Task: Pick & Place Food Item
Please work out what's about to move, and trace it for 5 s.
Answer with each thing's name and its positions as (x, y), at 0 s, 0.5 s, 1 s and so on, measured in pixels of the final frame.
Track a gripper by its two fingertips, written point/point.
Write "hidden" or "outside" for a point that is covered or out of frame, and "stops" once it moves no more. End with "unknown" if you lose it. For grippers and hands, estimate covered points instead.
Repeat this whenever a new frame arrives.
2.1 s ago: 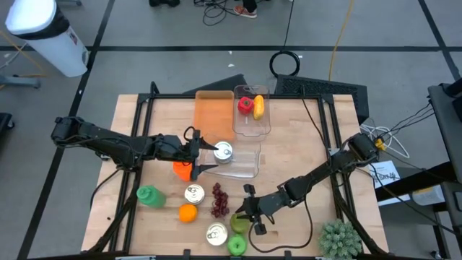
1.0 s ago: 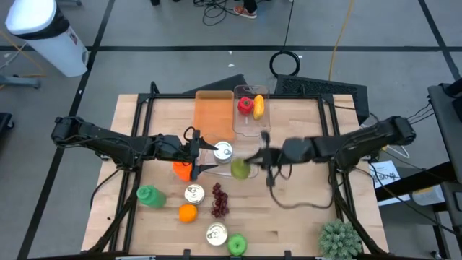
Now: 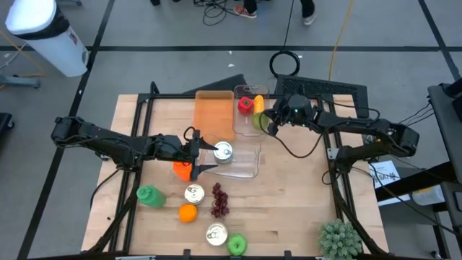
green pear: (261, 121) (259, 121) (250, 120) (244, 119) stops
robot's right gripper: (263, 111)/(263, 111) (262, 111)/(262, 111) (246, 108)/(246, 108) (241, 109)/(241, 109) (239, 111)/(242, 106) (239, 122)/(242, 112) (241, 202)/(238, 189) (236, 248)/(232, 235) (239, 253)/(235, 241) (238, 254)/(233, 242) (237, 256)/(232, 244)

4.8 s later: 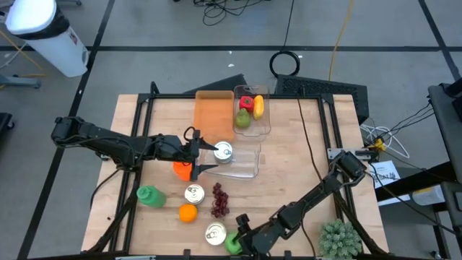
green apple: (235, 243) (235, 243) (237, 244) (238, 246) (238, 246) (239, 245) (239, 245) (238, 245) (238, 245) (240, 243) (235, 222)
robot's right gripper: (237, 253)/(232, 242) (236, 255)/(231, 243) (235, 250)/(232, 244) (235, 249)/(233, 245) (237, 252)/(234, 246) (239, 252)/(236, 246) (239, 252)/(236, 246) (239, 251)/(236, 246) (237, 248)/(237, 247) (237, 243)/(237, 243) (232, 223)/(232, 223)

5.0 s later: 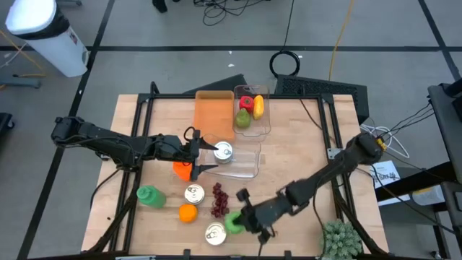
green apple: (235, 222) (239, 164) (245, 118) (254, 118) (258, 121) (258, 123) stops
robot's right gripper: (232, 223)/(232, 223) (234, 152)/(234, 152) (244, 109)/(244, 109) (253, 112)/(253, 112) (256, 116)/(256, 116) (257, 118)/(257, 118) (255, 119)/(256, 119) (254, 117)/(255, 116) (257, 115)/(257, 114) (253, 115)/(255, 111) (251, 114)/(254, 106)

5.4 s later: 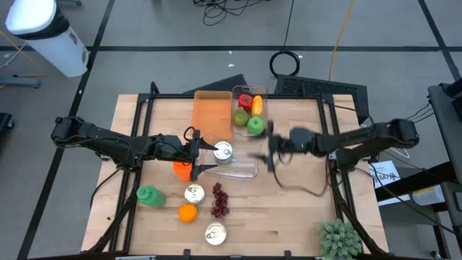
bunch of red grapes: (219, 201) (219, 201) (219, 201) (219, 201) (219, 200) (218, 200) (218, 200) (219, 200) (219, 200) (222, 204) (235, 192)
robot's right gripper: (246, 151)/(247, 137) (233, 217)/(230, 204) (224, 225)/(220, 217) (223, 219)/(222, 215) (221, 221)/(219, 218) (218, 215)/(218, 215) (220, 213)/(220, 213) (221, 222)/(218, 215) (218, 216)/(218, 215) (219, 210)/(219, 210) (232, 192)/(232, 192)

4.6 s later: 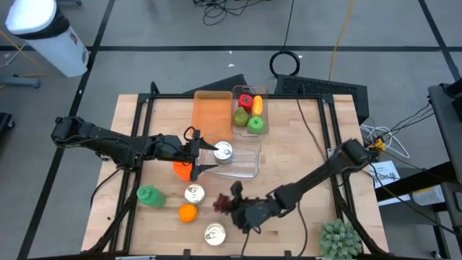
bunch of red grapes: (223, 204) (238, 189) (263, 192) (264, 186) (264, 178) (264, 176) (264, 177) (263, 166) (266, 163) (265, 152) (265, 141)
robot's right gripper: (221, 207)/(221, 207) (237, 188)/(237, 188) (264, 184)/(264, 184) (266, 178)/(266, 178) (266, 176)/(266, 176) (266, 175)/(266, 175) (265, 174)/(265, 174) (265, 162)/(265, 162) (267, 158)/(267, 158) (278, 149)/(278, 149) (276, 135)/(276, 135)

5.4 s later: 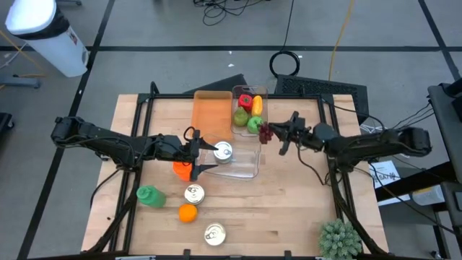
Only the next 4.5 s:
bunch of red grapes: (265, 132) (264, 114) (266, 93) (261, 93) (255, 93) (255, 93) (257, 93) (256, 97) (255, 101) (254, 105)
robot's right gripper: (268, 124)/(268, 124) (265, 101)/(265, 101) (267, 83)/(267, 83) (260, 80)/(260, 80) (256, 84)/(256, 84) (256, 82)/(256, 82) (257, 86)/(257, 86) (253, 93)/(253, 92) (252, 96)/(254, 93) (251, 100)/(257, 92)

